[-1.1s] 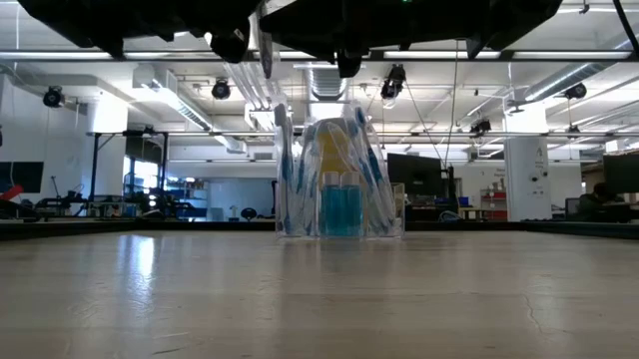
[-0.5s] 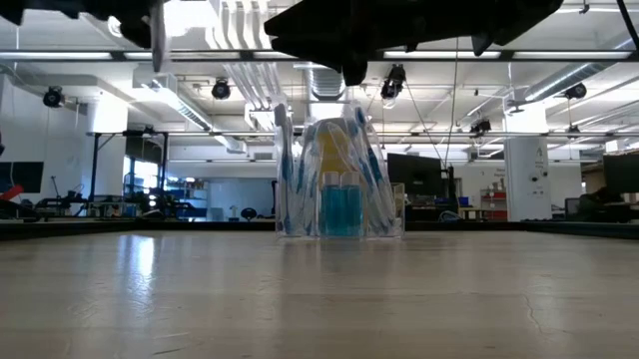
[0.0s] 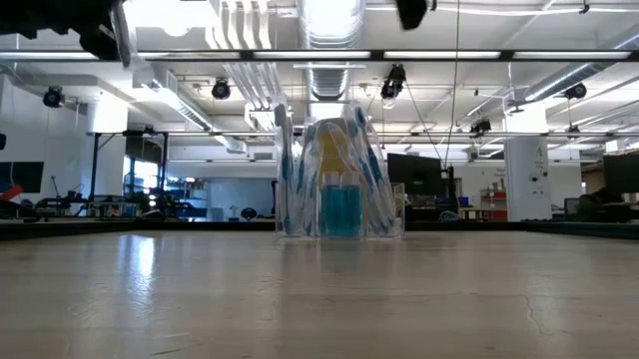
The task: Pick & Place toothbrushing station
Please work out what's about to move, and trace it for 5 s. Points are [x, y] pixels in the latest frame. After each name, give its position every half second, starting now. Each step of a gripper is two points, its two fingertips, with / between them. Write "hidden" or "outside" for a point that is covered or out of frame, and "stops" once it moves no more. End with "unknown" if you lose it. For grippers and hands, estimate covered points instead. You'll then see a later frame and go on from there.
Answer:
purple toothbrush in clear wrapper: [118, 14] [117, 21] [121, 32] [126, 45] [162, 60] [246, 79] [302, 111] [306, 156] [306, 171] stops
robot's left gripper: [138, 5]/[135, 3] [134, 16]/[132, 14] [133, 21]/[131, 19] [137, 42]/[134, 40] [169, 56]/[167, 54] [253, 63]/[252, 63] [310, 104]/[311, 105] [315, 156]/[316, 156] [317, 171]/[318, 172] [311, 149]/[316, 148] [272, 77]/[275, 76]
robot's right gripper: outside outside outside [505, 24]/[505, 25] [498, 42]/[498, 42] [480, 65]/[480, 65] stops

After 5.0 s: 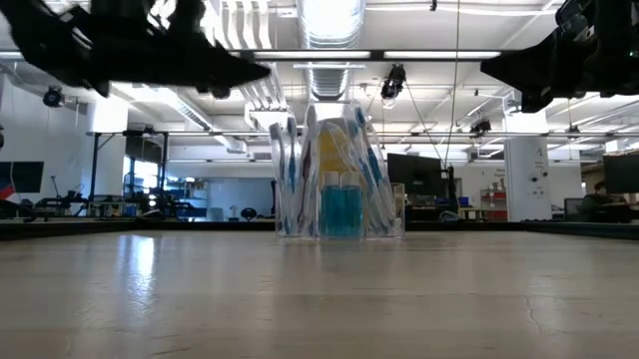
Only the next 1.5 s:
robot's left gripper: [272, 77]/[275, 76] [196, 50]/[195, 50] [182, 40]/[182, 40] [173, 56]/[173, 56]
robot's right gripper: [479, 66]/[479, 66] [484, 41]/[484, 41] [499, 43]/[499, 43] [509, 49]/[508, 49]

